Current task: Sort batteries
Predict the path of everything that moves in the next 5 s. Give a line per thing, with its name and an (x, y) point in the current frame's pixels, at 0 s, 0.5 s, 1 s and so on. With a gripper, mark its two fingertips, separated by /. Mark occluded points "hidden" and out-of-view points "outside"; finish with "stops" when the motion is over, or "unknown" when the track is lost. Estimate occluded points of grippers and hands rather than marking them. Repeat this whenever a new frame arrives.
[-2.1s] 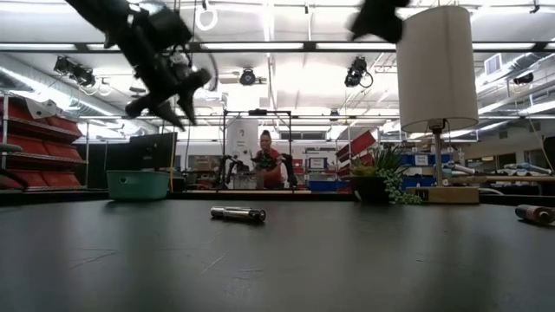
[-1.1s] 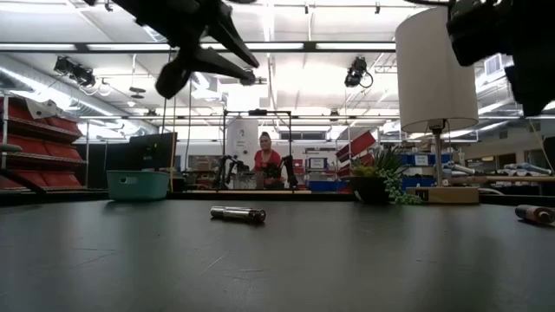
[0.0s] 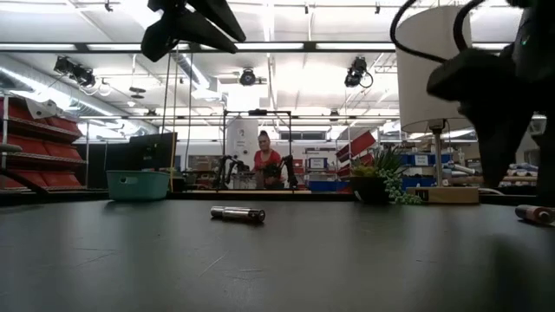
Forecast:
black and copper battery: (539, 215) (537, 215) (522, 216) (496, 216) (480, 217) (472, 217) (474, 217) (480, 217) (486, 217) (463, 215) (422, 212)
left gripper: (237, 52)/(245, 40) (233, 55)/(240, 44) (229, 61)/(237, 50) (232, 55)/(240, 43) (232, 56)/(240, 44) (232, 57)/(240, 44) (232, 57)/(240, 45) (233, 58)/(241, 45) (233, 58)/(241, 46) (239, 58)/(247, 45) (249, 57)/(257, 42)
right gripper: (491, 189)/(552, 203) (524, 221)/(553, 225) (524, 224)/(536, 223) (474, 182)/(553, 177) (488, 180)/(553, 178) (482, 189)/(538, 184) (465, 158)/(472, 155) (469, 187)/(476, 183) (473, 216)/(481, 211) (455, 217)/(461, 211) (423, 198)/(425, 191)

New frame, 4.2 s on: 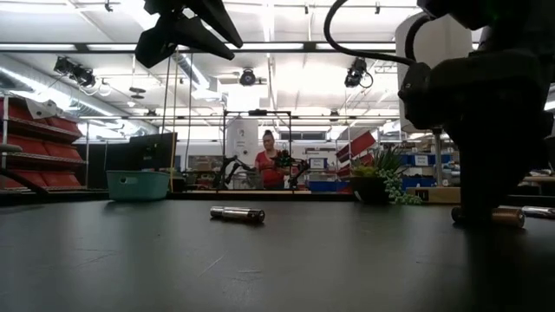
black and copper battery: (488, 217) (447, 214) (405, 210) (366, 207) (344, 205) (336, 204) (336, 197) (333, 202) (332, 204) (331, 204) (320, 203)
left gripper: (233, 58)/(241, 46) (243, 57)/(251, 44) (252, 57)/(261, 42) (263, 51)/(272, 35) (264, 46)/(274, 30) (255, 61)/(264, 46) (251, 68)/(260, 55) (237, 55)/(247, 43) (229, 55)/(239, 43) (226, 62)/(235, 51) (226, 66)/(235, 56)
right gripper: (474, 228)/(482, 223) (442, 209)/(446, 203) (411, 190)/(410, 182) (377, 180)/(374, 171) (347, 200)/(349, 193) (338, 210)/(343, 206) (334, 198)/(338, 196) (324, 182)/(330, 179) (326, 186)/(332, 181) (337, 202)/(341, 198) (334, 194)/(339, 190)

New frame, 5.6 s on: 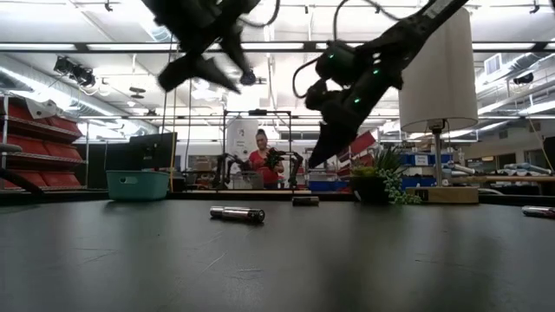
black and copper battery: (305, 201) (299, 200) (299, 200) (314, 199) (314, 198) (311, 198) (310, 198) (310, 198) (315, 198) (316, 174) (310, 115)
left gripper: (240, 93)/(250, 75) (258, 75)/(269, 60) (262, 71)/(273, 56) (263, 70)/(275, 54) (265, 67)/(276, 50) (265, 66)/(277, 49) (265, 68)/(276, 52) (263, 70)/(274, 55) (265, 67)/(276, 51) (265, 66)/(277, 49) (255, 34)/(264, 15)
right gripper: (309, 168)/(314, 165) (307, 198)/(311, 194) (306, 198)/(310, 195) (307, 172)/(311, 170) (313, 171)/(318, 168) (310, 181)/(314, 177) (305, 191)/(310, 186) (317, 203)/(315, 199) (318, 203)/(316, 199) (316, 177)/(318, 174) (309, 116)/(314, 114)

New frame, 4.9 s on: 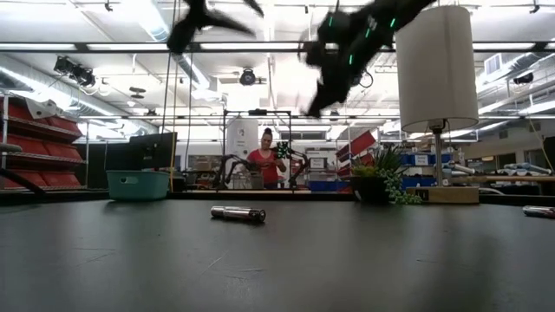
right gripper: (309, 116)/(314, 114) outside outside outside outside outside outside (238, 48)/(228, 12) (237, 45)/(227, 11) (235, 40)/(226, 7) (249, 43)/(241, 12)

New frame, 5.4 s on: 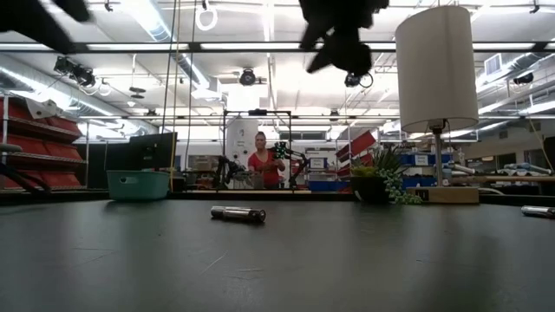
silver battery: (541, 211) (541, 211) (541, 211) (541, 211) (541, 211) (492, 162) (377, 37) hidden hidden hidden hidden
left gripper: (74, 51)/(88, 19) (177, 57)/(193, 33) (211, 55)/(227, 32) (215, 62)/(229, 40) (215, 66)/(230, 44) (227, 55)/(237, 38) (269, 18)/(269, 10) outside outside outside outside
right gripper: (307, 71)/(300, 48) (443, 118)/(437, 103) (528, 163)/(516, 153) (541, 195)/(529, 186) (542, 221)/(534, 214) (493, 169)/(491, 163) (377, 42)/(382, 36) outside outside outside outside

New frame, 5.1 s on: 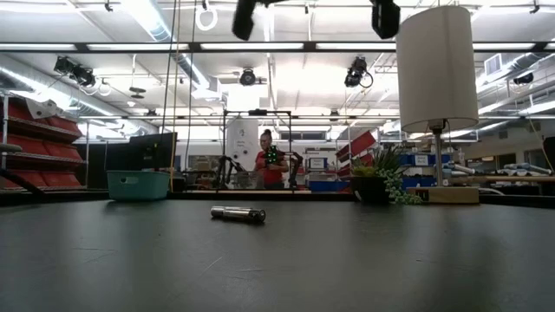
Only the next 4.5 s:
silver battery: hidden (213, 49) (179, 96) hidden hidden hidden hidden hidden hidden hidden
left gripper: outside (212, 53)/(218, 49) (177, 100)/(184, 98) (165, 133)/(173, 131) (153, 166)/(161, 164) (146, 180)/(160, 178) (176, 147)/(188, 144) (214, 106)/(222, 99) (227, 89)/(233, 81) (221, 136)/(231, 138)
right gripper: outside (354, 25)/(349, 7) (342, 17)/(343, 2) (342, 30)/(342, 15) (343, 43)/(341, 29) (343, 49)/(341, 37) (343, 48)/(341, 36) (343, 44)/(341, 31) (349, 38)/(347, 22) (371, 31)/(367, 12)

